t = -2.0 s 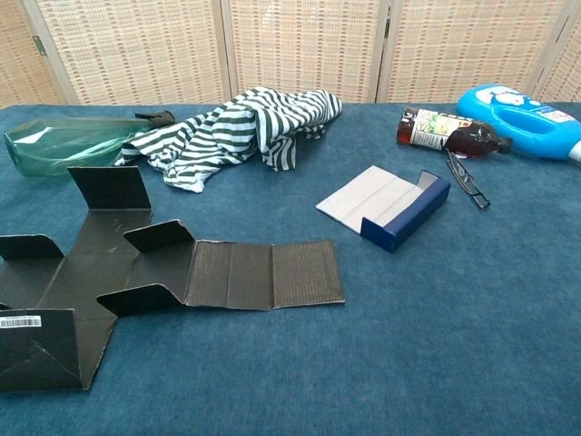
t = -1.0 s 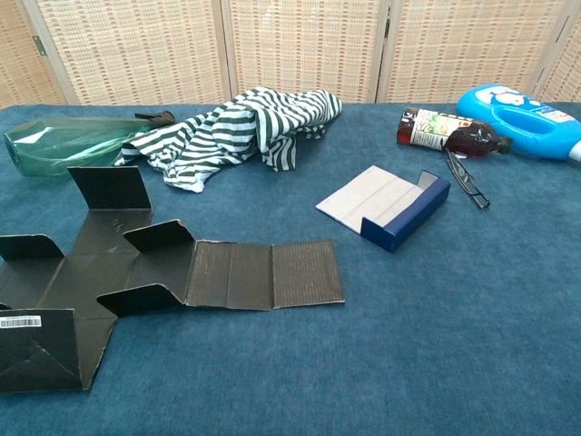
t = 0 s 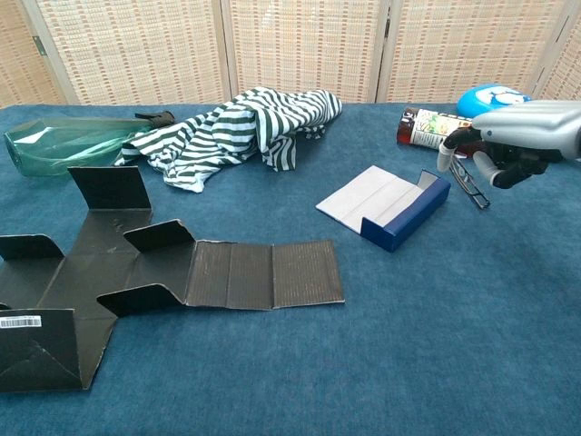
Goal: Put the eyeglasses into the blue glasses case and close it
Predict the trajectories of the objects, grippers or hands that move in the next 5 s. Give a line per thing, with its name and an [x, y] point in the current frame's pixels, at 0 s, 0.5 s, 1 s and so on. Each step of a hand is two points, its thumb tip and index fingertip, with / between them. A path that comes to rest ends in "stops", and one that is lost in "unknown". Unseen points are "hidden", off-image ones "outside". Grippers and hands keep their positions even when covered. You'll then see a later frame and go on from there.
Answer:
blue glasses case: [385, 207] [385, 207] [390, 210] [430, 236] [438, 242] [470, 237] [489, 237] [477, 248] [440, 274] [430, 281] [429, 281]
five-fingered robot hand: [478, 155]/[442, 169] [453, 164]/[427, 182] [454, 183]/[435, 195] [489, 206]/[469, 228] [422, 220]/[407, 245] [421, 205]/[411, 225] [479, 185]/[460, 204] [510, 222]/[470, 233] [456, 259]/[411, 268] [443, 260]/[387, 213] [405, 268]/[345, 214]

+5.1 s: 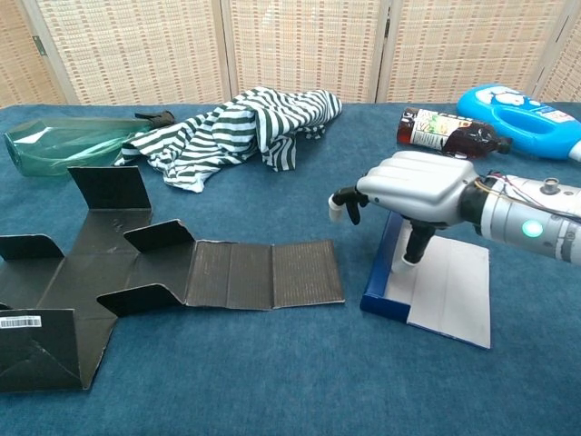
blue glasses case: [429, 281] [413, 257] [389, 226] [395, 232] stops
eyeglasses: [474, 178] [474, 178] hidden [474, 178] [474, 178] [474, 178] [471, 179] [450, 189] [429, 199] [436, 199] [464, 197]
five-fingered robot hand: [395, 270]/[335, 218] [384, 238]/[361, 217] [364, 202]/[352, 184] [417, 183]/[370, 113] [498, 134]/[475, 132] [528, 141]/[511, 162] [504, 155]/[492, 176] [477, 162]/[461, 183] [458, 168]/[436, 192] [461, 182]/[439, 206] [507, 176]/[485, 196]

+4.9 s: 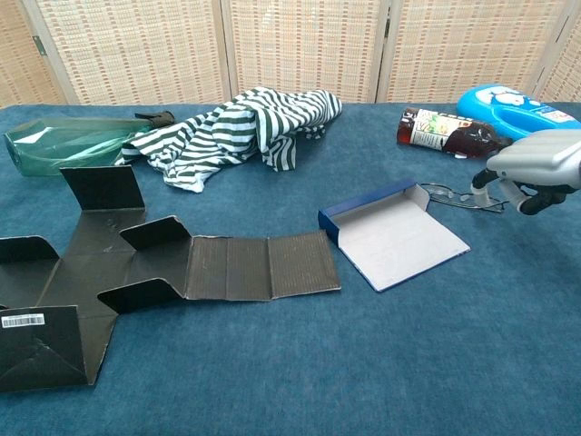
eyeglasses: [461, 197] [476, 194] stops
five-fingered robot hand: [505, 183]/[483, 203] [516, 147]/[494, 168] [498, 159]/[480, 176] [495, 149]/[475, 166] [506, 144]/[484, 161] [506, 148]/[487, 168] [511, 196]/[480, 155] [506, 191]/[483, 166] [504, 209]/[478, 180] [483, 205]/[463, 183] [482, 206]/[471, 193]

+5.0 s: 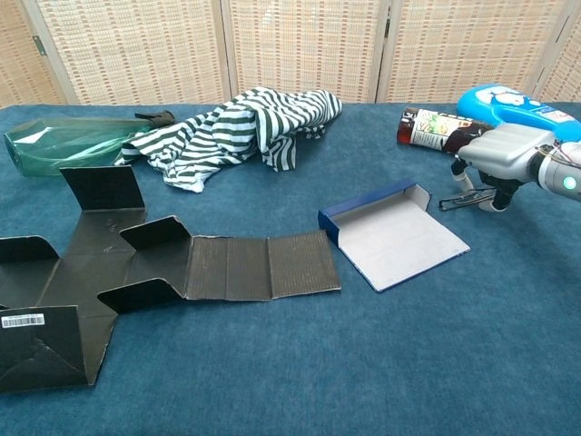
eyeglasses: [478, 196] [487, 206] [481, 201] [459, 200] [422, 215] [410, 232] [418, 237] [408, 232] [388, 222] [386, 219] [381, 212]
five-fingered robot hand: [481, 205]/[470, 193] [488, 210]/[479, 196] [483, 203]/[476, 193] [462, 202]/[454, 192] [424, 216]/[416, 205] [420, 226]/[388, 197] [438, 234]/[378, 175] [418, 230]/[350, 170] [392, 220]/[328, 160] [388, 215]/[328, 155] [378, 208]/[323, 148]

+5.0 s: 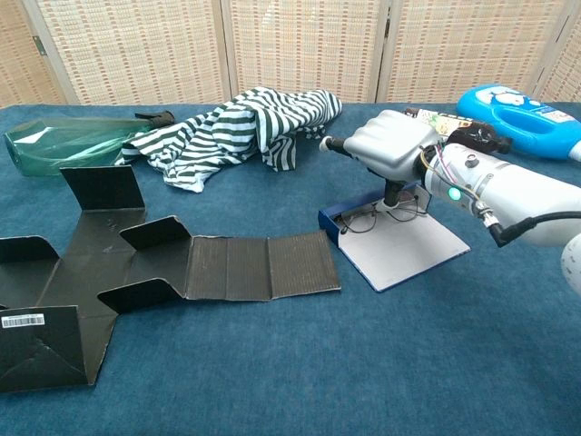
blue glasses case: [391, 233] [391, 233] [391, 233] [391, 233] [387, 229] [365, 214] [365, 214] [389, 235] [384, 238] [379, 238] [379, 238]
eyeglasses: [380, 212] [380, 212] [380, 212] [380, 212] [378, 211] [367, 205] [367, 205] [389, 232] [383, 236] hidden hidden
five-fingered robot hand: [378, 207]/[322, 148] [416, 214]/[360, 153] [465, 249]/[421, 205] [460, 263]/[417, 213] [450, 256]/[408, 215] [420, 224]/[399, 205] [397, 228]/[393, 218] [430, 238]/[428, 228] [406, 216]/[401, 205] [387, 217]/[362, 188] [399, 225]/[335, 165]

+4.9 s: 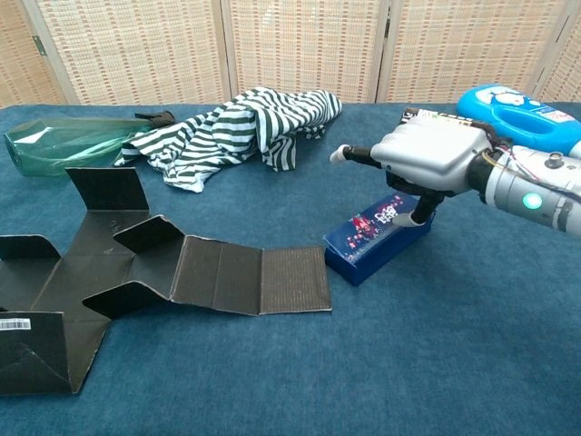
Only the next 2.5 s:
blue glasses case: [379, 238] [379, 238] [379, 238] [396, 240] [398, 217] [397, 222]
five-fingered robot hand: [395, 220]/[333, 160] [417, 245]/[342, 184] [418, 263]/[353, 216] [419, 252]/[375, 220] [430, 220]/[385, 180] [471, 197]/[409, 127]

